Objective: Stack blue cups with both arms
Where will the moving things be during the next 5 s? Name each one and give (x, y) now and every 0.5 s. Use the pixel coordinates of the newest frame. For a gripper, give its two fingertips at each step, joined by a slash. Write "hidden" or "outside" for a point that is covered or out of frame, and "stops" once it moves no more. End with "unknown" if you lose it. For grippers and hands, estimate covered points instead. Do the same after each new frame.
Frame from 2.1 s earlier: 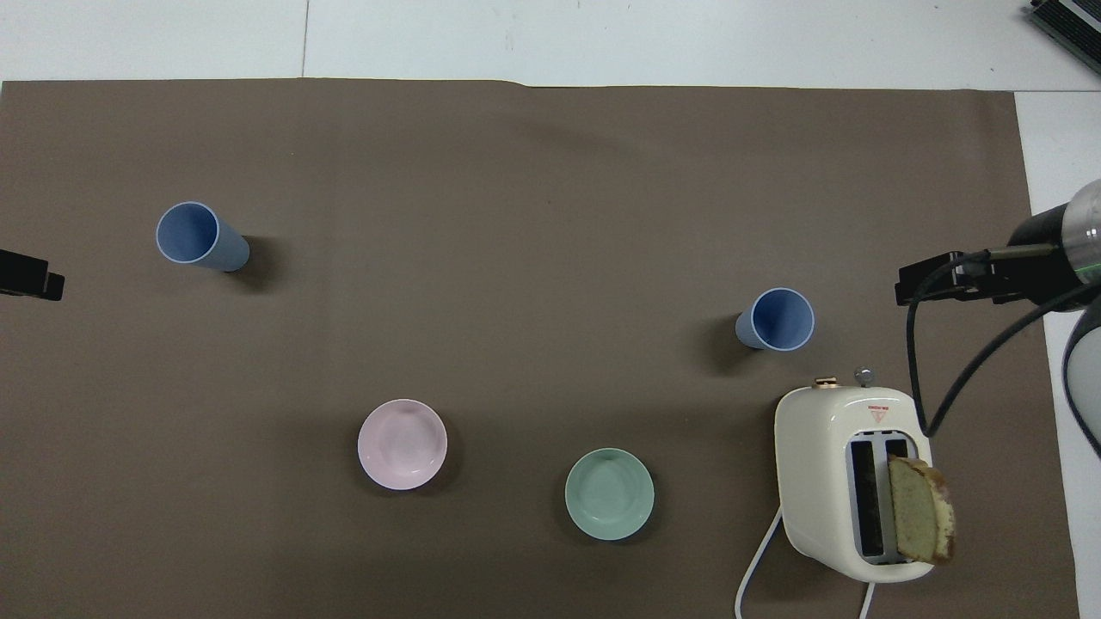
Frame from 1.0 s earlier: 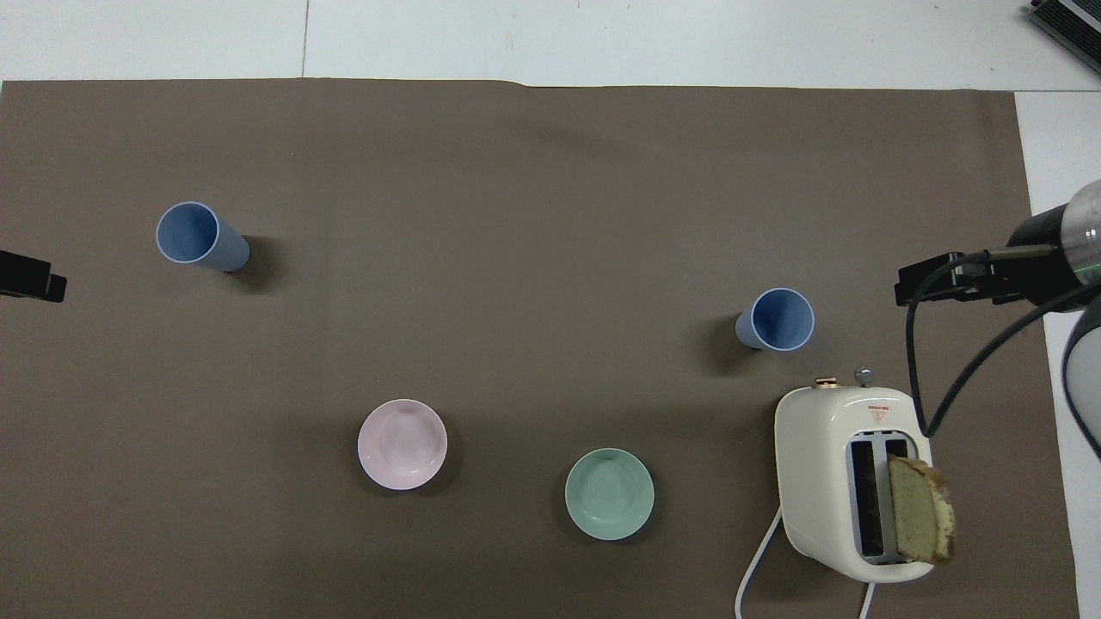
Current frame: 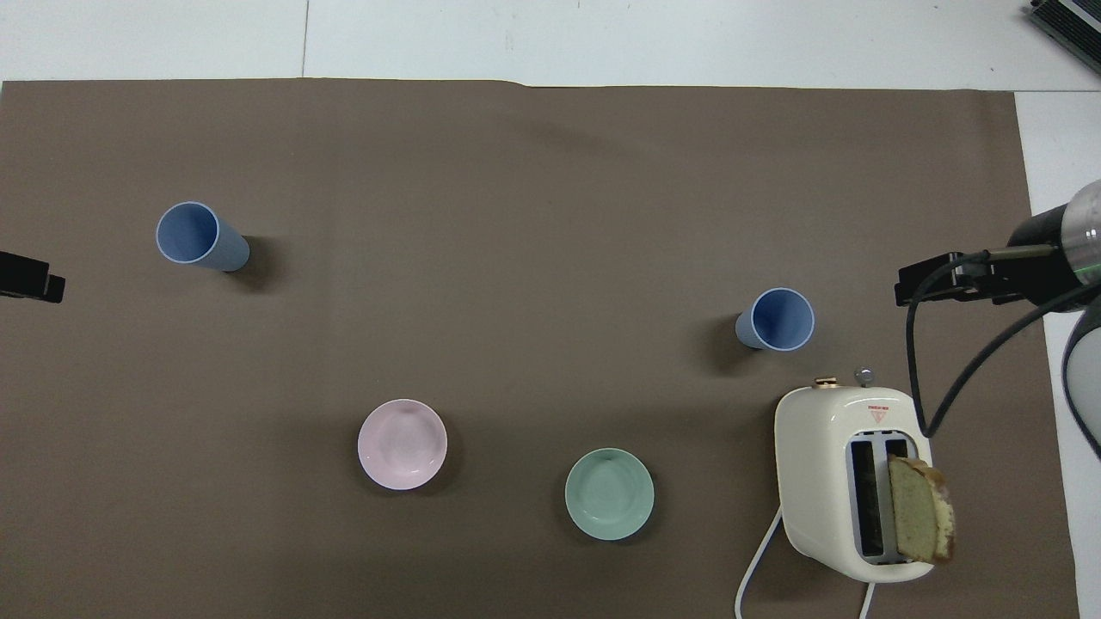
blue cup: (201, 237) (201, 237) (201, 237) (201, 237) (201, 237) (201, 237) (225, 231) (330, 245) (483, 290) (512, 310) (509, 311)
robot's left gripper: (48, 288)/outside (33, 272)/outside (79, 225)/outside (152, 200)/(76, 199) (175, 219)/(109, 222) (180, 236)/(145, 238) (167, 231)/(163, 231) (313, 233)/(309, 233) (465, 293)/(462, 293) (491, 308)/(479, 308) (509, 291)/(445, 295)
robot's right gripper: (993, 292)/(903, 294) (993, 292)/(903, 294) (993, 292)/(903, 294) (993, 292)/(903, 294) (993, 292)/(903, 294) (993, 292)/(903, 294) (993, 292)/(903, 294) (993, 292)/(903, 294) (1000, 292)/(909, 293) (982, 287)/(895, 288) (918, 289)/(843, 289)

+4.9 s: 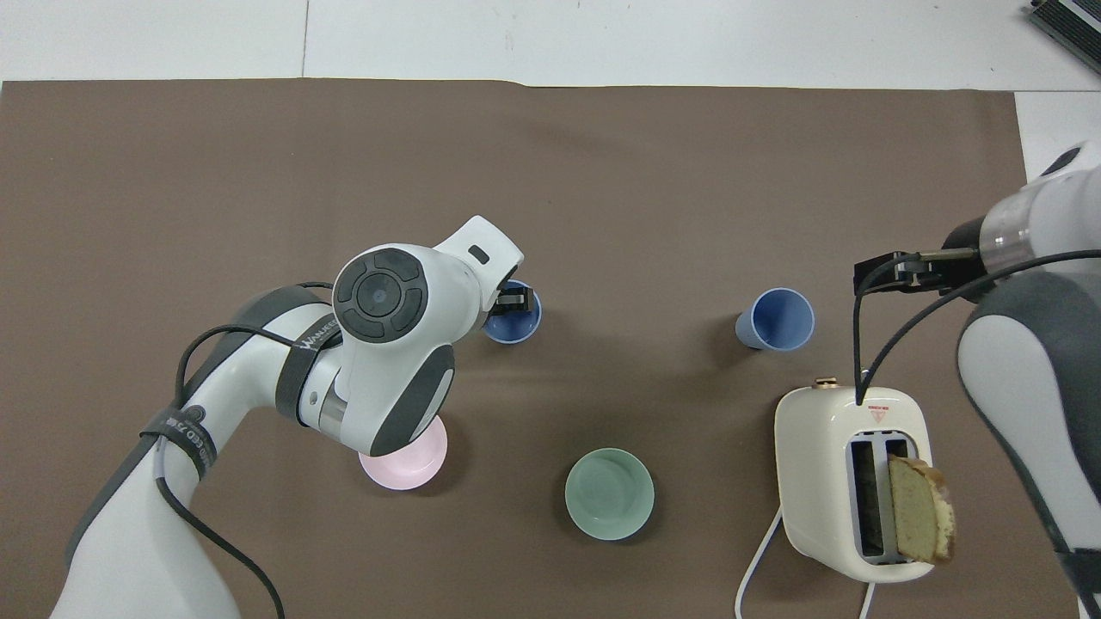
blue cup: (776, 320) (776, 320) (773, 320) (772, 317) (745, 272) (616, 265) (513, 281) (504, 290) (509, 300) stops
robot's left gripper: (509, 298)/(455, 301) (417, 261)/(345, 264) (218, 250)/(134, 252) (59, 255)/outside (52, 269)/outside (56, 277)/outside stops
robot's right gripper: (939, 284)/(861, 284) (846, 292)/(780, 291) (820, 304)/(762, 303) (796, 308)/(779, 308) (789, 278)/(786, 277) (644, 269)/(641, 268) (543, 293)/(540, 292) (539, 286)/(536, 285) (560, 285)/(511, 272) (611, 283)/(540, 262) (848, 264)/(756, 253)

